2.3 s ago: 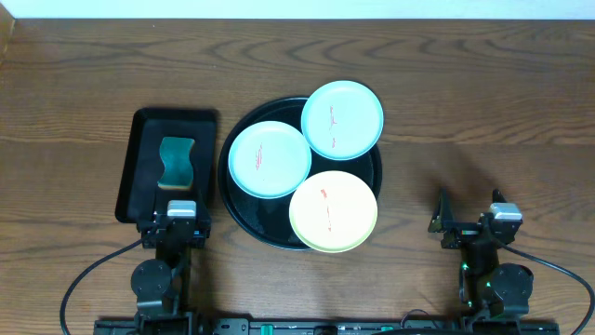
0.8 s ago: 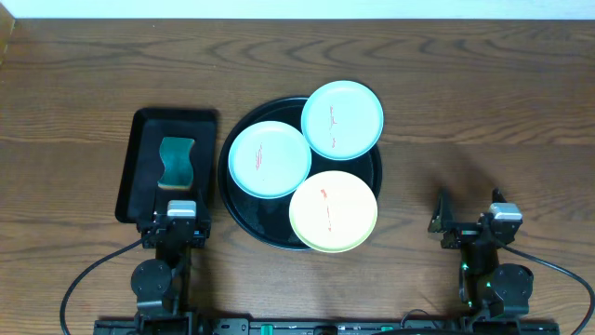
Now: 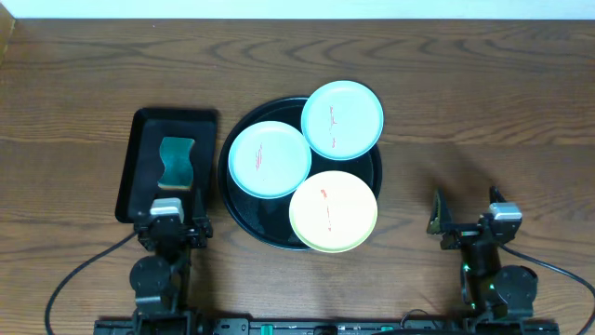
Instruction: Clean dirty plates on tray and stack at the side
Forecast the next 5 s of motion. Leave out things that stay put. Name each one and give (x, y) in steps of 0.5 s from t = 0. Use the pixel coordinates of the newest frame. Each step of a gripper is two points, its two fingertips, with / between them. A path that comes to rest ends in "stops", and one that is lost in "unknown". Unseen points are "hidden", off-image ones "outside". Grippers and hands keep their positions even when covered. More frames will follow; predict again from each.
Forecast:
robot's left gripper: (158, 194)/(197, 190) (160, 164)/(198, 160) (166, 139)/(203, 131) (163, 135)/(200, 132) (139, 137)/(178, 133) (135, 136)/(174, 131) (135, 135)/(174, 131) (143, 141)/(180, 136) (161, 160)/(193, 158) (160, 165)/(184, 162) (164, 164)/(190, 159)
robot's right gripper: (438, 188)/(488, 187) (436, 161)/(488, 157) (416, 140)/(461, 137) (372, 128)/(408, 127) (304, 134)/(325, 133) (305, 152)/(314, 152) (307, 155)/(313, 156) stops

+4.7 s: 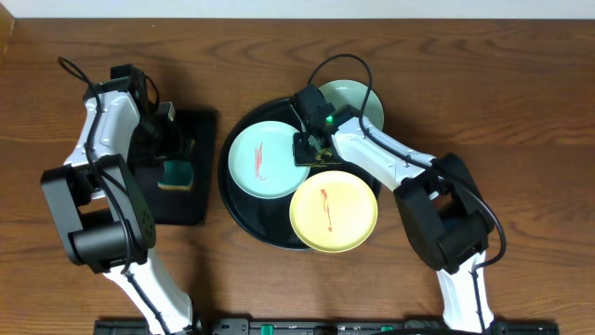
green and yellow sponge: (176, 163) (176, 163) (181, 165) (178, 160) (164, 140) (194, 136) (241, 148) (261, 158) (266, 159) (252, 161) (246, 157)
robot's left gripper: (162, 163)/(188, 159) (167, 167)/(190, 163) (176, 163)/(182, 162) (175, 159)/(178, 158) (160, 138)/(163, 138) (182, 134)/(185, 134) (245, 143)/(248, 143) (259, 159)/(261, 159) (270, 162)/(272, 161) (241, 160)/(243, 160) (268, 154)/(270, 154)

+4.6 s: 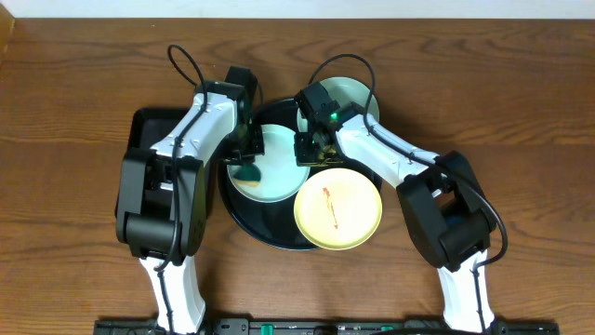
green and yellow sponge: (248, 161) (245, 156) (233, 151) (185, 141) (169, 142) stops
light blue plate: (269, 163) (269, 163) (268, 163) (266, 164) (267, 165) (271, 148) (270, 121) (270, 118) (300, 117) (354, 114) (451, 116)
robot's left gripper: (247, 163)/(249, 163) (260, 149)/(262, 149) (232, 145)/(235, 144) (171, 128)/(174, 128) (158, 139)/(160, 138) stops
robot's right gripper: (307, 159)/(307, 159) (307, 159)/(307, 159) (307, 159)/(307, 159) (307, 159)/(307, 159) (302, 155)/(302, 155) (302, 128)/(302, 128) (298, 116)/(298, 116) (297, 113)/(297, 113) (309, 126)/(309, 126) (406, 105)/(406, 105) (504, 130)/(504, 130)

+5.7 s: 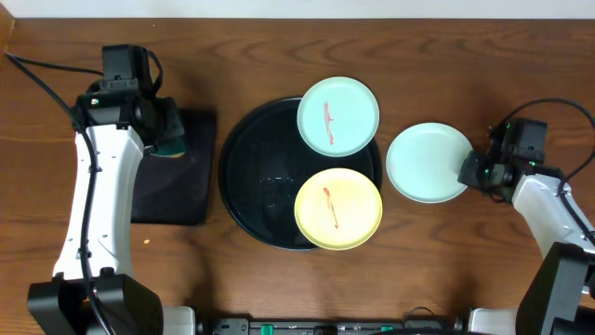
green and yellow sponge: (169, 133) (173, 131) (177, 129) (178, 129) (179, 130) (179, 130) (188, 128) (220, 130) (251, 152) (271, 172) (280, 177)
yellow plate: (338, 208) (338, 208) (338, 208) (337, 208) (324, 202) (300, 187) (287, 183) stops
robot's left gripper: (160, 129)/(162, 129) (160, 129)/(163, 128) (169, 127)/(171, 126) (170, 127)/(172, 126) (170, 127)/(172, 126) (170, 127)/(172, 126) (178, 128)/(181, 128) (217, 126)/(219, 125) (256, 145)/(258, 145) (269, 176)/(272, 176) (287, 180)/(289, 180)
robot's right gripper: (470, 172)/(470, 172) (457, 168)/(473, 175) (384, 174)/(403, 177) (374, 202)/(381, 202) (369, 204)/(372, 205) (341, 187)/(341, 187) (325, 182)/(326, 182) stops

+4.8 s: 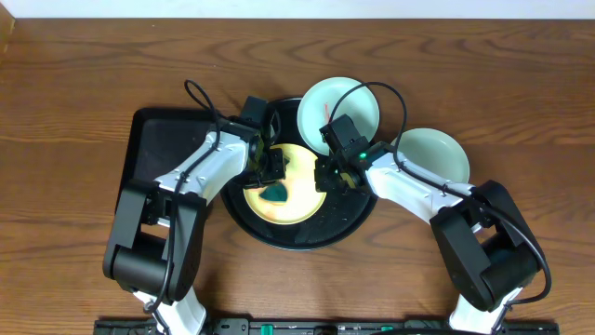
green and yellow sponge: (276, 178) (285, 177) (270, 181) (261, 182) (276, 183) (291, 185) (289, 186) (284, 185) (267, 170) (232, 149) (193, 132)
robot's left gripper: (275, 180)/(277, 180) (290, 177)/(292, 177) (262, 182)/(264, 182) (252, 181)/(255, 181) (275, 183)/(277, 183) (293, 186)/(295, 186) (287, 188)/(289, 188) (280, 186)/(282, 186) (259, 166)/(262, 166) (245, 142)/(247, 142) (177, 130)/(179, 130)

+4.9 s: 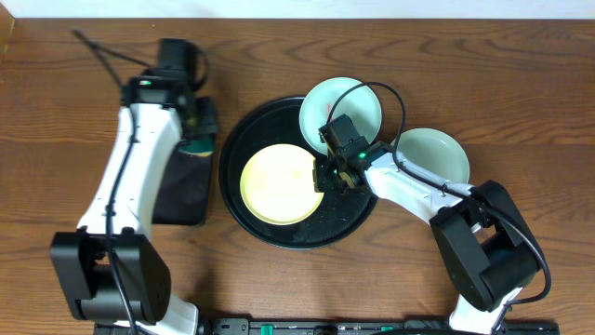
green and yellow sponge: (199, 131) (168, 136) stops
yellow plate: (282, 184) (286, 181) (290, 148) (279, 115) (286, 120) (301, 166) (393, 134) (421, 154) (427, 166) stops
robot's left gripper: (192, 128)/(195, 128) (160, 133)/(162, 132) stops
robot's right gripper: (322, 179)/(322, 179) (324, 167)/(324, 167) (326, 132)/(326, 132) (313, 116)/(313, 116) (319, 125)/(319, 125) (319, 147)/(319, 147) (458, 139)/(458, 139) (481, 162)/(481, 162) (458, 172)/(476, 179) (410, 101)/(440, 102) (369, 108)/(393, 104)

